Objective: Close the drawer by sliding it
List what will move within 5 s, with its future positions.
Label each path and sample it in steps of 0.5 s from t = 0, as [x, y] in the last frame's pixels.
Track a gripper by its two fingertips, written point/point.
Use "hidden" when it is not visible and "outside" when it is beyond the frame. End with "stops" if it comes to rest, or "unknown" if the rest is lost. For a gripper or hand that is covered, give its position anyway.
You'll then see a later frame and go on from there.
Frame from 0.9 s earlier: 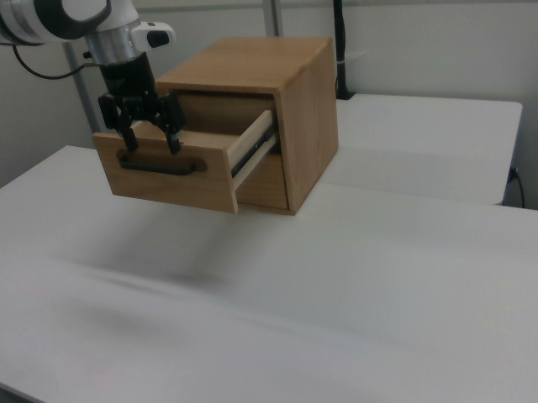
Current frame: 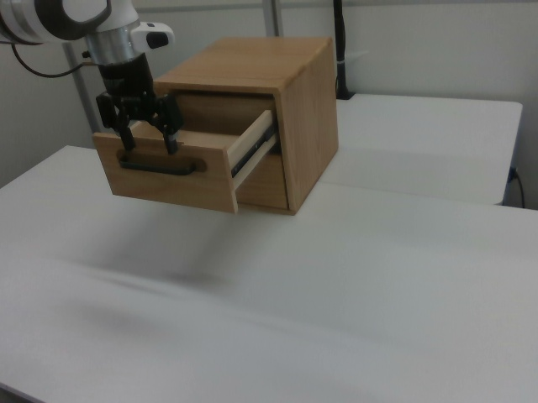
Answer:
wooden drawer with black handle: [186, 157] [186, 157] [186, 157] [189, 154] [194, 150] [200, 143] [208, 135] [212, 130] [215, 127] [218, 123] [219, 123]
gripper: [173, 153]/[134, 150] [170, 165]/[131, 165] [147, 183]/[128, 182] [145, 181]/[138, 179] [158, 170]/[151, 167] [177, 161]/[171, 158] [198, 149]/[192, 146] [211, 137]/[206, 133] [217, 132]/[212, 127] [217, 130]/[213, 125] [181, 143]/[177, 139]

